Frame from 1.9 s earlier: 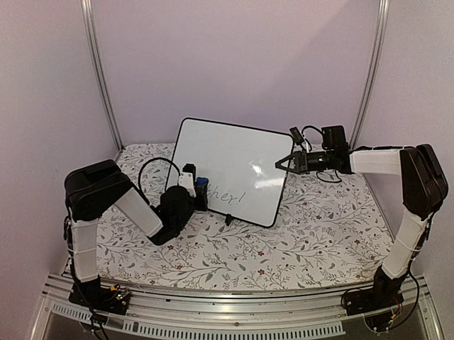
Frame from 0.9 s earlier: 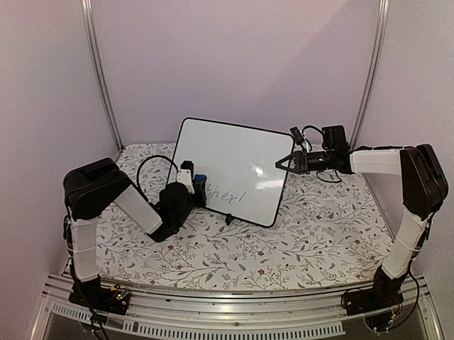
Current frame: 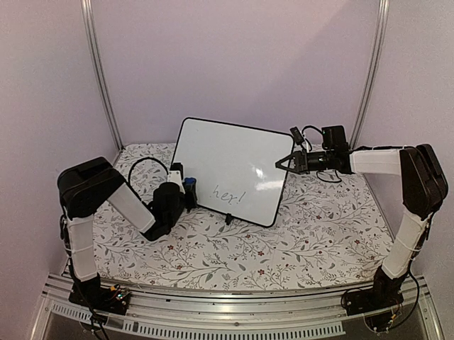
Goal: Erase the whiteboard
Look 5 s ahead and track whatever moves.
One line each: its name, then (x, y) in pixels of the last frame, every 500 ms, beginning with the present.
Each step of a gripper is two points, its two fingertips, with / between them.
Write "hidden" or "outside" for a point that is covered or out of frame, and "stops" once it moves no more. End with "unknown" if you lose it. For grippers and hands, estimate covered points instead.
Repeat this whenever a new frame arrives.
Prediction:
blue eraser: (190, 188) (198, 188) (206, 188) (213, 188) (205, 188) (208, 189) (215, 193) (201, 195) (209, 196) (214, 196) (217, 192)
robot's left gripper: (189, 184)/(194, 184) (207, 187)/(212, 187) (194, 189)/(198, 189) (213, 183)/(218, 184) (200, 185)/(205, 185) (207, 184)/(212, 184) (216, 189)/(221, 190) (199, 190)/(204, 190) (215, 192)/(220, 193) (212, 192)/(217, 192) (209, 186)/(214, 187)

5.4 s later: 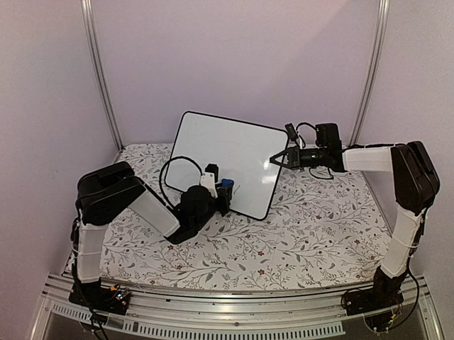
blue eraser: (226, 190) (205, 189) (208, 191) (212, 193) (219, 188) (233, 190) (231, 190) (229, 190) (229, 190) (230, 187) (233, 182)
robot's left gripper: (225, 186)/(230, 186) (202, 184)/(207, 184) (222, 182)/(227, 183) (212, 189)/(216, 189) (214, 185)/(218, 185) (232, 186)/(236, 186) (209, 181)/(214, 181) (226, 187)/(231, 187) (227, 185)/(232, 185) (228, 182)/(233, 183) (231, 178)/(236, 178)

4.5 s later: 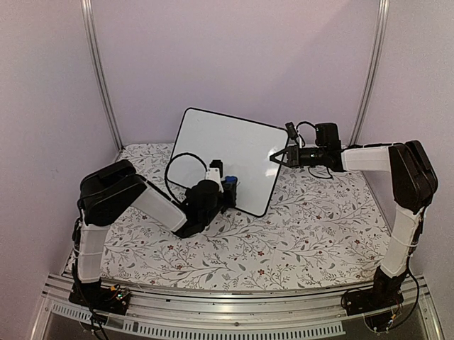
robot's left gripper: (228, 182)/(233, 182) (231, 178)/(236, 178) (233, 171)/(238, 171) (229, 176)/(233, 176) (224, 184)/(228, 185) (232, 173)/(237, 174) (229, 178)/(234, 179) (225, 179)/(229, 180) (230, 171)/(234, 172) (227, 182)/(231, 183) (222, 188)/(227, 188)

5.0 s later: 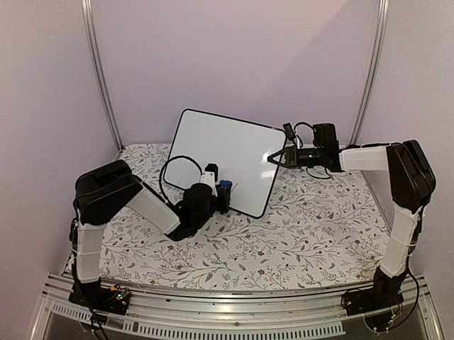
blue eraser: (224, 191) (230, 195) (231, 193) (220, 184) (223, 193) (227, 202) (224, 202) (223, 200) (229, 194) (230, 187) (205, 204)
robot's left gripper: (222, 188)/(227, 188) (230, 191)/(235, 191) (228, 189)/(232, 189) (219, 185)/(224, 186) (224, 190)/(229, 193) (227, 198)/(231, 201) (223, 199)/(227, 201) (218, 194)/(223, 197) (229, 188)/(234, 191) (226, 179)/(231, 182) (202, 200)/(207, 202)

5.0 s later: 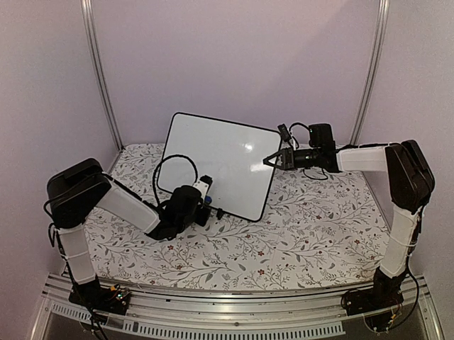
black-framed whiteboard: (218, 164) (218, 164) (213, 171) (209, 175) stops
blue eraser: (204, 205) (215, 205) (209, 182) (186, 166) (162, 169) hidden hidden (126, 231) stops
robot's left gripper: (203, 200)/(208, 202) (216, 200)/(220, 203) (208, 179)/(213, 181) (177, 149)/(183, 149) (157, 166)/(163, 165) (138, 184)/(144, 182) (115, 217)/(138, 203) (117, 233)/(137, 218) (120, 225)/(138, 208) (114, 215)/(130, 196) (112, 215)/(127, 196)
robot's right gripper: (265, 165)/(265, 165) (265, 165)/(265, 165) (263, 167)/(264, 167) (261, 174)/(262, 174) (263, 178)/(268, 180) (277, 174)/(288, 177) (269, 181)/(281, 182) (256, 186)/(267, 186) (246, 185)/(256, 184) (228, 199)/(239, 198) (211, 220)/(224, 217)

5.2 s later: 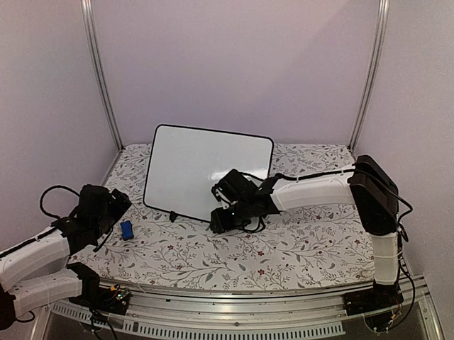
black-framed whiteboard: (209, 176) (208, 175) (208, 175) (208, 175) (208, 175) (208, 173) (208, 171) (232, 161) (265, 150) (282, 146) (286, 145)
robot's right gripper: (212, 225)/(226, 223) (207, 221)/(218, 219) (208, 221)/(219, 220) (210, 223)/(223, 222) (210, 226)/(224, 224) (216, 226)/(225, 224) (236, 213)/(241, 212) (246, 205)/(249, 205) (294, 192)/(297, 192) (306, 188)/(312, 189) (305, 193)/(328, 195)

